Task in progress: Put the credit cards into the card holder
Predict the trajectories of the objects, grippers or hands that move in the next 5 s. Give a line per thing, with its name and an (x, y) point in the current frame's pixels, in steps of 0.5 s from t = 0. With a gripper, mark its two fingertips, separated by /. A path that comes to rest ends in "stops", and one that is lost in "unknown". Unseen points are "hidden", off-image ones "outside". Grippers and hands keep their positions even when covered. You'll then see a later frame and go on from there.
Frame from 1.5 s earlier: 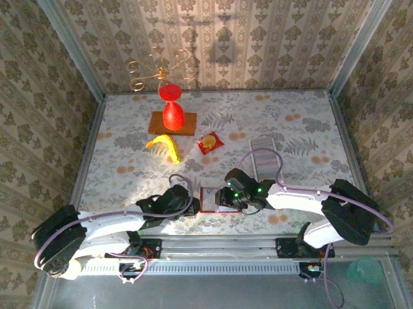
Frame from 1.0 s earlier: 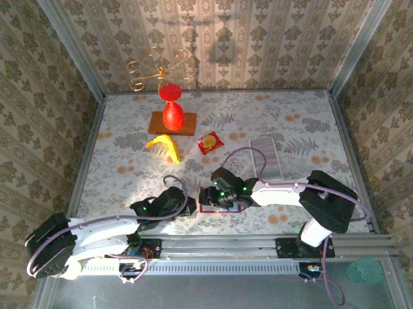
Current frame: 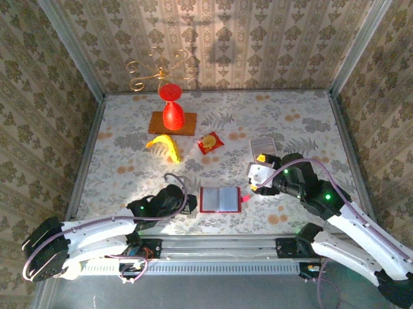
robot's left gripper: (193, 198)/(196, 198) (194, 198)/(198, 199) (194, 196)/(197, 196) (193, 197)/(196, 197) (194, 196)/(196, 196) (194, 197)/(197, 197) (195, 198)/(196, 198) (196, 196)/(202, 196) (197, 197)/(205, 198) stops
robot's right gripper: (252, 180)/(258, 160) (270, 187)/(267, 167) (268, 186)/(263, 167) (268, 183)/(265, 172) (269, 181)/(267, 173) (269, 180)/(268, 175) (271, 180)/(271, 179) (263, 188)/(263, 188) (244, 181)/(244, 181) (234, 191)/(234, 191) (227, 194)/(227, 194)

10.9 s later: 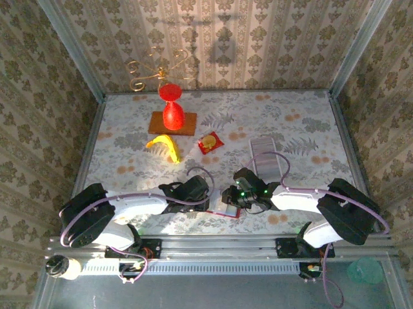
robot's right gripper: (223, 200)/(227, 201) (220, 199)/(224, 200) (223, 200)/(229, 202) (224, 202)/(225, 203) (220, 201)/(222, 201) (218, 200)/(221, 201) (222, 195)/(230, 197) (229, 202)/(238, 204) (231, 204)/(240, 205) (224, 201)/(234, 203) (218, 200)/(228, 202)

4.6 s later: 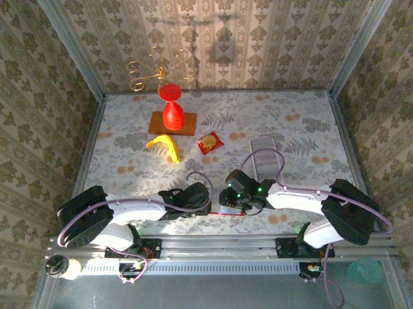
robot's left gripper: (204, 205)/(209, 205) (205, 205)/(209, 205) (205, 205)/(209, 205) (198, 209)/(203, 209) (191, 205)/(196, 205) (199, 201)/(204, 201) (208, 203)/(212, 203) (205, 203)/(208, 203) (204, 202)/(207, 202) stops
robot's right gripper: (223, 201)/(233, 203) (218, 199)/(227, 202) (213, 197)/(222, 200) (208, 197)/(218, 200) (198, 193)/(207, 196) (219, 173)/(231, 162) (263, 183)/(266, 160) (269, 181)/(266, 158) (269, 183)/(265, 160) (268, 183)/(263, 165) (268, 181)/(266, 173)

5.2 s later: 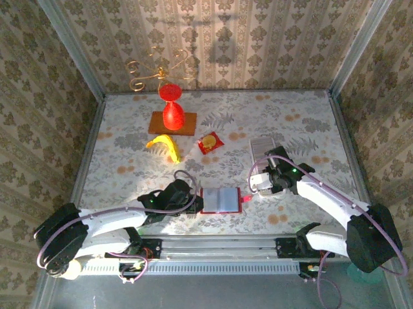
white credit card: hidden hidden hidden (237, 191) (226, 193) (223, 192) (222, 193) (221, 194) (222, 195) stops
robot's left gripper: (201, 202)/(203, 202) (200, 202)/(202, 202) (192, 203)/(201, 203) (193, 201)/(205, 201) (193, 202)/(205, 203) (196, 201)/(208, 202) stops
robot's right gripper: (268, 180)/(267, 175) (269, 183)/(269, 183) (259, 184)/(259, 184) (239, 188)/(239, 188) (227, 190)/(227, 190) (226, 190)/(226, 190) (225, 190)/(225, 190) (224, 192)/(224, 192) (226, 193)/(226, 193) (224, 194)/(224, 194) (224, 196)/(224, 196)

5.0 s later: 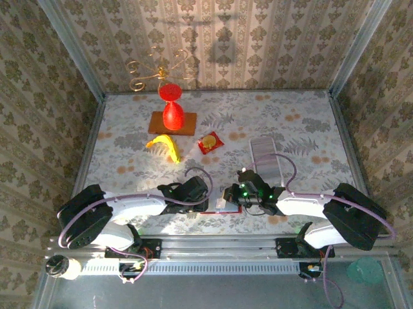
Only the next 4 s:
robot's right gripper: (224, 196)/(224, 196) (225, 198)/(225, 198) (223, 198)/(223, 198) (223, 199)/(224, 199) (222, 200)/(223, 201) (221, 201)/(226, 202) (217, 201)/(222, 202) (219, 200)/(225, 202) (225, 201)/(226, 201)

